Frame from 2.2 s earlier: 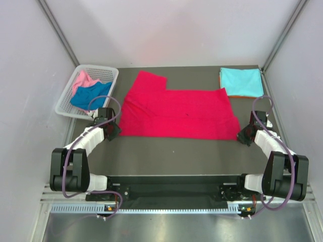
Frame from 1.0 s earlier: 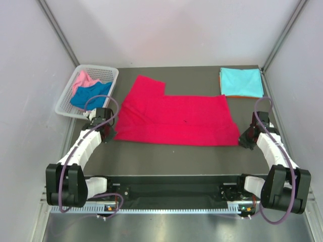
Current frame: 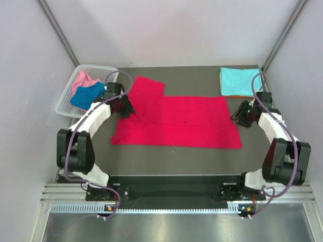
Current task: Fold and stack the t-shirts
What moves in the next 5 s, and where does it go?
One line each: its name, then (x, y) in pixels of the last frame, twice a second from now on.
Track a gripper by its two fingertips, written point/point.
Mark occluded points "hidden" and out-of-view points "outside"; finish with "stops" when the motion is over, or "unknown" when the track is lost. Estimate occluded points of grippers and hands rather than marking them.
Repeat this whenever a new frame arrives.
robot's left gripper: (131, 116)/(136, 113) (147, 112)/(151, 109) (146, 115)/(151, 113) stops
robot's right gripper: (231, 119)/(237, 123) (225, 102)/(232, 105) (224, 103)/(227, 105) (222, 103)/(222, 103) (212, 110)/(214, 110) (224, 101)/(231, 103) (223, 101)/(227, 102) (217, 104)/(217, 104) (209, 111)/(210, 111) (203, 105)/(207, 105) (206, 102)/(210, 102)

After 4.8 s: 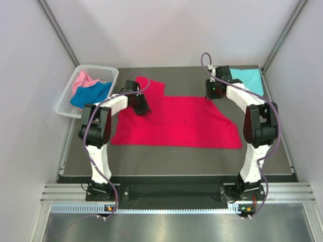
robot's left gripper: (147, 114)/(151, 112) (147, 114)/(151, 112) (147, 114)/(151, 112) (148, 114)/(151, 112) (148, 113)/(151, 111) (148, 112)/(152, 110) (148, 112)/(152, 110) (148, 112)/(152, 110) (148, 112)/(152, 110) (148, 111)/(152, 109) (149, 108)/(153, 105)
robot's right gripper: (206, 99)/(210, 98) (205, 105)/(209, 104) (208, 104)/(209, 104) (210, 103)/(210, 103) (215, 97)/(215, 97) (219, 93)/(219, 93) (223, 95)/(223, 95) (233, 94)/(233, 94) (235, 92)/(235, 92) (232, 92)/(236, 91) (232, 124)/(237, 126)

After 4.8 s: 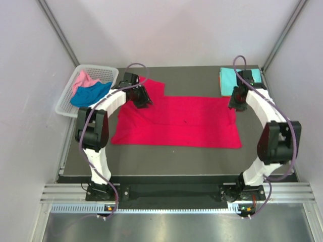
robot's left gripper: (149, 107)/(153, 104) (149, 119)/(153, 117) (146, 118)/(150, 115) (141, 118)/(145, 116) (135, 83)/(139, 81) (130, 87)/(135, 85) (134, 85)/(138, 83) (141, 84)/(141, 84) (147, 75)/(147, 75) (145, 79)/(147, 78) (128, 85)/(133, 82)
robot's right gripper: (232, 109)/(236, 111) (234, 143)/(238, 145) (239, 148)/(239, 148) (241, 150)/(244, 152) (221, 110)/(230, 115) (204, 99)/(211, 101) (203, 101)/(211, 103) (203, 101)/(211, 103) (204, 101)/(211, 103) (201, 95)/(208, 97) (214, 103)/(222, 106)

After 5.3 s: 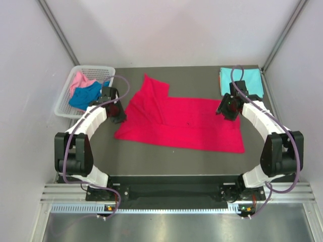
robot's left gripper: (125, 121)/(127, 120) (122, 131)/(122, 131) (116, 131)/(119, 129) (112, 126)/(115, 124) (121, 137)/(121, 137) (114, 133)/(119, 131) (116, 139)/(119, 137) (114, 139)/(118, 137) (115, 140)/(115, 140) (112, 146)/(113, 146) (110, 118)/(115, 116)
robot's right gripper: (218, 114)/(225, 118) (222, 136)/(229, 140) (230, 142)/(236, 146) (234, 144)/(240, 148) (235, 145)/(241, 149) (237, 147)/(242, 151) (236, 145)/(241, 149) (235, 143)/(241, 147) (237, 137)/(242, 142) (234, 136)/(240, 140) (198, 120)/(205, 122)

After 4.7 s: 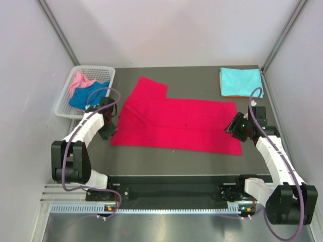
robot's left gripper: (107, 139)/(111, 136) (117, 115)/(121, 112) (123, 112)/(125, 110) (123, 113)/(125, 112) (122, 113)/(124, 112) (121, 113)/(123, 112) (121, 114)/(123, 112) (120, 114)/(122, 113) (121, 111)/(124, 110) (129, 105)/(131, 103) (130, 108)/(132, 107)
robot's right gripper: (225, 130)/(232, 135) (170, 108)/(176, 108) (142, 104)/(146, 103) (135, 115)/(139, 114) (137, 114)/(137, 114) (138, 111)/(138, 110) (141, 108)/(141, 108) (144, 111)/(144, 111) (147, 111)/(150, 111) (146, 121)/(146, 121) (150, 122)/(151, 122)

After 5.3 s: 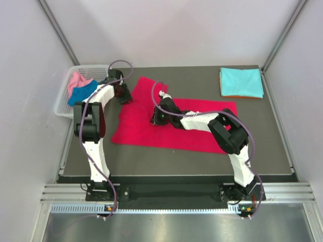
robot's left gripper: (129, 103)/(133, 101) (130, 85)/(135, 83) (132, 88)/(137, 86) (138, 88)/(141, 87) (141, 88)/(141, 88) (140, 85)/(140, 85) (140, 85)/(140, 85) (140, 87)/(140, 87) (138, 85)/(138, 85) (134, 85)/(134, 85) (132, 85)/(132, 85)
robot's right gripper: (151, 121)/(153, 121) (163, 111)/(169, 111) (189, 102)/(199, 102) (223, 98)/(232, 102) (235, 103)/(241, 106) (234, 102)/(239, 105) (234, 100)/(238, 102) (235, 101)/(236, 102) (236, 102)/(236, 102) (237, 103)/(237, 103) (239, 105)/(239, 105)

